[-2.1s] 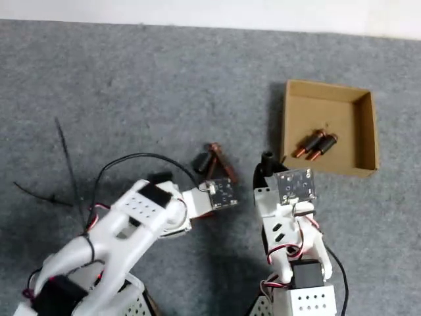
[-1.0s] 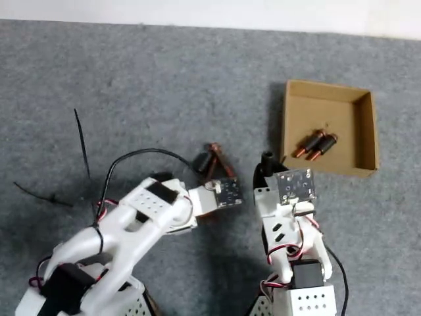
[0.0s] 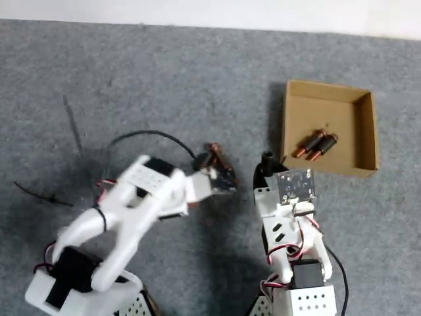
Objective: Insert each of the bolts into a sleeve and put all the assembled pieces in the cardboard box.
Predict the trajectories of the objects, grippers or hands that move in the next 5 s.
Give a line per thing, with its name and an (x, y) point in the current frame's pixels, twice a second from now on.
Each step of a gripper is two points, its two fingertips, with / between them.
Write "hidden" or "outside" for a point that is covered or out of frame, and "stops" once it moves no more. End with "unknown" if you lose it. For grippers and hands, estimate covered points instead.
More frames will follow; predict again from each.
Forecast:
copper bolt: (175, 207) (122, 203) (113, 190) (111, 176) (111, 176) (111, 177) (112, 177) (111, 172) (109, 171) (94, 146) (76, 118)
left gripper: (167, 204)/(168, 212) (112, 199)/(113, 207) (106, 187)/(111, 199) (90, 144)/(127, 157) (74, 142)/(107, 160) (87, 163)/(115, 166) (106, 189)/(130, 172) (115, 178)/(129, 169) (112, 180)/(119, 173) (95, 153)/(103, 148) (61, 131)/(69, 126)

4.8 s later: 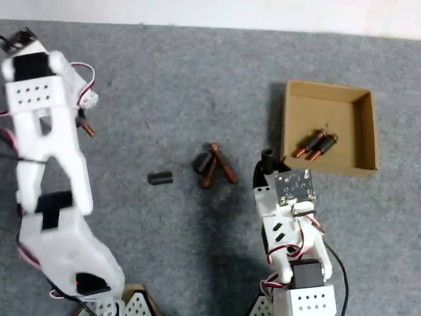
copper bolt: (76, 118) hidden (60, 169) (96, 159) (132, 149) (140, 141) (166, 143) (184, 153) (186, 156) (193, 167) (195, 170)
black sleeve: (267, 162) (267, 162) (267, 162) (265, 162) (262, 162) (237, 169) (215, 178) (210, 180) stops
left gripper: (77, 126)/(84, 119) (38, 140)/(47, 136) (67, 173)/(76, 166) (100, 162)/(109, 156) (134, 151)/(142, 146) (143, 145)/(152, 140) (169, 147)/(177, 143) (184, 157)/(193, 153) (186, 160)/(195, 156) (193, 170)/(202, 166) (195, 173)/(204, 169)
right gripper: (261, 163)/(274, 160) (261, 163)/(274, 160) (261, 163)/(274, 160) (258, 163)/(271, 160) (256, 163)/(269, 160) (230, 171)/(243, 165) (208, 179)/(220, 171) (203, 182)/(215, 173) stops

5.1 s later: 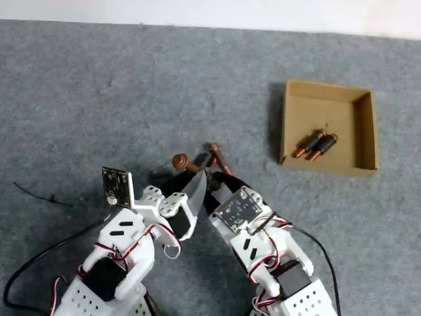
copper bolt: (195, 170) (195, 171) (199, 174) (206, 170) (213, 176) (226, 173) (240, 167) (255, 161) (278, 145) (302, 125) hidden
black sleeve: (212, 181) (212, 182) (212, 183) (214, 180) (216, 180) (227, 174) (241, 168) (255, 161) (278, 145) (303, 124) hidden
left gripper: (195, 173)/(204, 169) (195, 174)/(204, 170) (198, 177)/(207, 172) (188, 171)/(212, 171) (187, 171)/(214, 170) (174, 163)/(194, 162) (158, 153)/(170, 153) (141, 144)/(145, 144) stops
right gripper: (205, 183)/(217, 174) (205, 184)/(217, 174) (206, 186)/(217, 176) (209, 183)/(221, 174) (210, 183)/(222, 173) (221, 176)/(233, 168) (234, 168)/(247, 161) (248, 159)/(261, 155) (271, 142)/(285, 142) (295, 123)/(309, 126) (303, 135)/(317, 140)

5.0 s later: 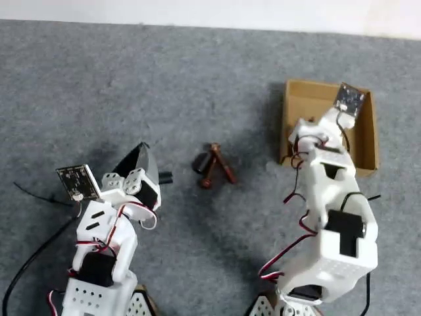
black sleeve: (160, 178) (160, 178) (160, 178) (160, 178) (160, 178) hidden hidden hidden hidden (221, 159) (260, 171)
left gripper: (141, 144)/(145, 144) (141, 144)/(145, 144) (129, 142)/(133, 142) (121, 140)/(125, 140) (87, 138)/(91, 138) (64, 138)/(68, 137) (60, 138)/(64, 138) (60, 138)/(64, 138) (61, 138)/(65, 137) (66, 137)/(70, 137) (88, 136)/(92, 136)
right gripper: (303, 135)/(317, 140) (300, 135)/(320, 142) (250, 151)/(271, 150) (211, 169)/(231, 161) (169, 182)/(185, 168) (157, 185)/(169, 168) (158, 183)/(167, 168) (163, 177)/(172, 166) (190, 157)/(200, 148) (217, 164)/(228, 156) (254, 173)/(267, 169)

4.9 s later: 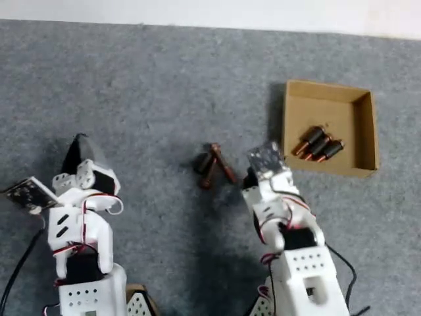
black sleeve: (255, 172) (282, 165) stops
copper bolt: (223, 163) (223, 163) (223, 163) hidden (223, 163) (224, 161) (225, 161) (225, 159) (224, 158) (217, 161) (208, 165)
copper bolt: (210, 171) (210, 171) (210, 171) hidden (210, 171) (208, 171) (207, 171) hidden hidden hidden (199, 173)
left gripper: (78, 135)/(82, 135) (130, 139)/(134, 139) (170, 156)/(175, 156) (204, 165)/(211, 164) (210, 165)/(225, 161) (210, 163)/(229, 159) (211, 163)/(230, 158) (213, 160)/(230, 156) (216, 158)/(228, 154) (213, 159)/(221, 157) (203, 160)/(211, 158)
right gripper: (249, 175)/(261, 171) (276, 164)/(289, 163) stops

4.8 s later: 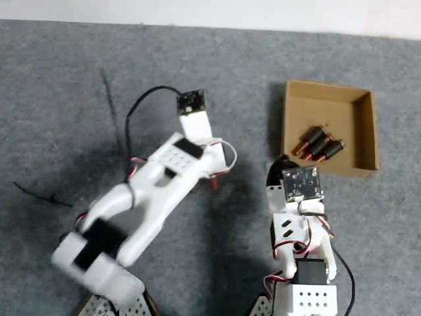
black sleeve: (284, 165) (284, 165) (284, 165) (269, 168) (244, 173) (219, 178) (209, 182) (205, 184) (209, 184) stops
copper bolt: (210, 167) (204, 163) (197, 160) (190, 157) (183, 153) (176, 150) (175, 150) (184, 154) (192, 158) (196, 164) (201, 170)
left gripper: (206, 162)/(214, 160) (199, 158)/(207, 156) (192, 154)/(201, 152) (185, 150)/(194, 148) (178, 147)/(187, 144) (171, 144)/(180, 139) (170, 144)/(179, 139) (178, 148)/(187, 143) (186, 154)/(195, 150) (191, 160)/(199, 155) (196, 167)/(205, 163)
right gripper: (277, 163)/(291, 162) (277, 163)/(291, 162) (277, 163)/(291, 162) (262, 166)/(275, 164) (237, 172)/(250, 168) (211, 178)/(224, 171) (200, 182)/(213, 174) (196, 185)/(209, 176) (200, 184)/(212, 175) (202, 184)/(214, 175) (203, 184)/(215, 176)

